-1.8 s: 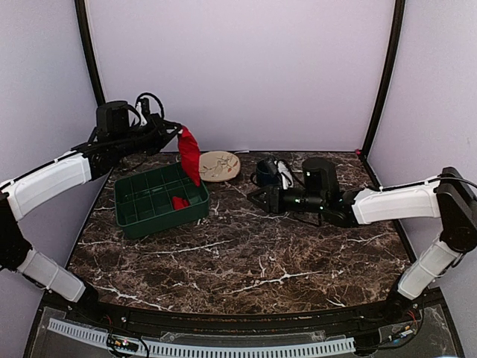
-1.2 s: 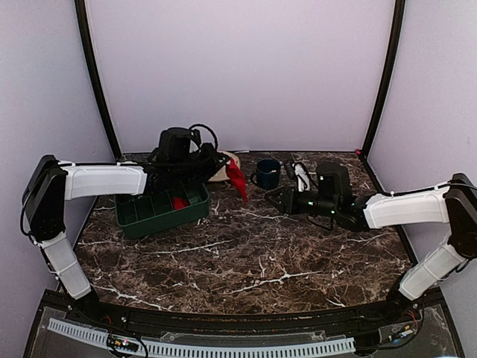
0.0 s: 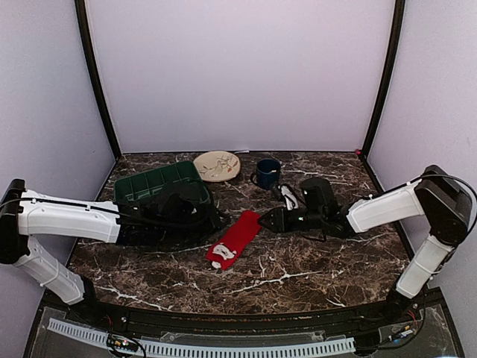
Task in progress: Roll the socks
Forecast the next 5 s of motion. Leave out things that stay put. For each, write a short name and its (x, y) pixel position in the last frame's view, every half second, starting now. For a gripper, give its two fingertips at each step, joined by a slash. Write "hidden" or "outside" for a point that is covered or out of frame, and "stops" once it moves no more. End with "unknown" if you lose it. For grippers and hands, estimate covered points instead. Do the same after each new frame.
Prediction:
red sock with white pattern: (235, 239) (235, 239) (238, 240) (242, 241) (245, 242) (248, 244) stops
robot's left gripper: (217, 228)/(229, 219) (218, 230)/(226, 227) (219, 250)/(225, 250) (224, 264)/(226, 264) (241, 272)/(243, 273) (251, 272)/(255, 272) (250, 270)/(259, 270) (242, 252)/(254, 253) (204, 202)/(226, 210) (189, 185)/(219, 195) (204, 206)/(230, 222)
robot's right gripper: (258, 221)/(264, 221) (248, 217)/(255, 217) (244, 222)/(251, 222) (247, 217)/(254, 218) (245, 214)/(251, 215) (243, 214)/(249, 215) (244, 215)/(251, 215) (247, 203)/(254, 202) (272, 176)/(298, 171) (277, 167)/(301, 162) (255, 231)/(273, 215)

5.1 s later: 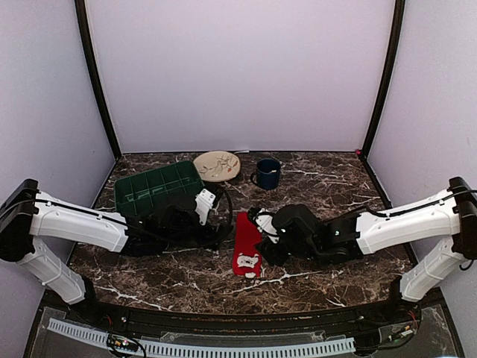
robot's left gripper: (208, 211)/(232, 227) (229, 222)/(240, 226) (243, 238)/(248, 239) (246, 249)/(248, 250) (245, 254)/(247, 254) (244, 256)/(245, 256) (244, 256)/(245, 256) (243, 255)/(245, 255) (230, 247)/(243, 248) (214, 243)/(232, 245) (207, 240)/(220, 243)
robot's right gripper: (255, 246)/(271, 229) (258, 269)/(270, 250) (255, 283)/(264, 263) (251, 286)/(259, 265) (249, 284)/(256, 262) (250, 278)/(256, 259) (249, 277)/(252, 266) (250, 273)/(250, 272) (251, 267)/(251, 267) (246, 271)/(247, 270) (244, 270)/(244, 270)

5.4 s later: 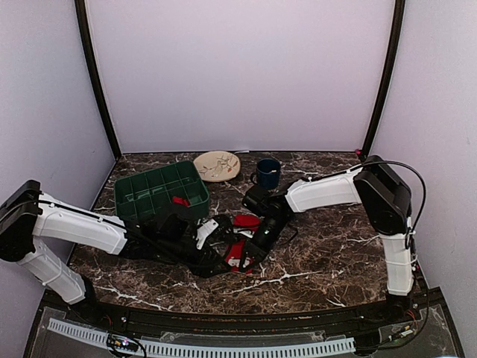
robot's left gripper: (221, 258)/(230, 268) (227, 264)/(234, 275) (231, 267)/(235, 274) (232, 267)/(235, 274) (236, 272)/(236, 273) stops
robot's right gripper: (242, 270)/(242, 270) (243, 272)/(243, 271) (243, 273)/(243, 273) (243, 273)/(244, 273) (245, 274)/(245, 274) (246, 274)/(247, 273) (247, 271)/(248, 270) (249, 265)/(251, 264) (259, 257)/(261, 256) (272, 254)/(276, 251) (267, 269)/(271, 261)

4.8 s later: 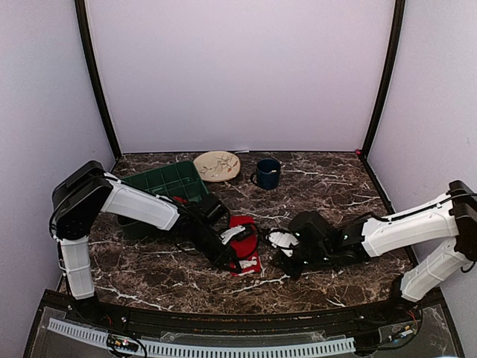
robot's left gripper: (238, 272)/(238, 272) (234, 273)/(234, 274) (233, 274)/(234, 274) (233, 275)/(233, 276) (232, 276)/(233, 277) (231, 278)/(232, 278) (230, 278)/(231, 278) (223, 261)/(229, 263) (215, 253)/(222, 256) (214, 252)/(221, 257) (220, 260)/(226, 268)
robot's right gripper: (271, 263)/(274, 257) (254, 276)/(258, 264) (247, 277)/(251, 263) (248, 282)/(249, 270) (248, 283)/(248, 271) (246, 283)/(245, 276) (244, 278)/(244, 276) (243, 275)/(244, 274) (245, 276)/(245, 275) (240, 278)/(241, 277) (240, 278)/(241, 278)

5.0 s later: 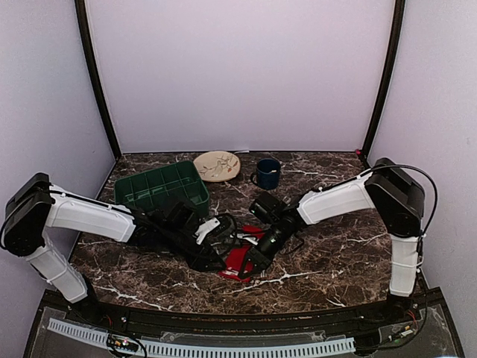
robot's left gripper: (220, 259)/(225, 267) (226, 264)/(229, 272) (230, 277)/(231, 287) (229, 279)/(230, 290) (232, 272)/(233, 283) (232, 279)/(232, 284) (232, 276)/(233, 286) (234, 283)/(234, 285) stops
robot's right gripper: (240, 277)/(240, 277) (241, 283)/(241, 283) (241, 284)/(241, 283) (241, 284)/(241, 284) (241, 284)/(242, 284) (242, 284)/(242, 284) (243, 285)/(243, 285) (244, 284)/(244, 283) (250, 281)/(252, 280) (256, 276)/(258, 276) (267, 267)/(270, 265)

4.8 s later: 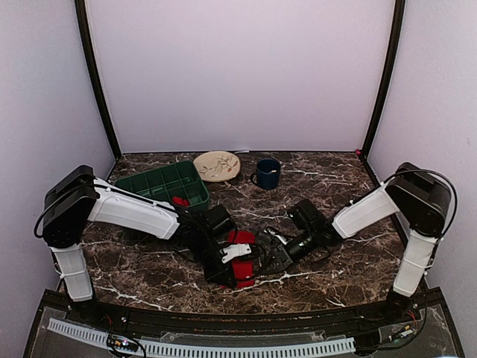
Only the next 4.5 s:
robot's left gripper: (233, 284)/(234, 285) (234, 285)/(235, 286) (232, 287)/(232, 288) (232, 289)/(232, 289) (232, 289)/(232, 289) (230, 290)/(231, 291) (229, 291)/(230, 291) (228, 287)/(231, 287) (224, 280)/(229, 280) (219, 265)/(225, 266)
robot's right gripper: (260, 272)/(263, 272) (272, 263)/(276, 260) (266, 274)/(270, 267) (248, 289)/(252, 275) (245, 291)/(247, 278) (244, 292)/(246, 280) (242, 289)/(243, 285) (242, 286)/(242, 284) stops

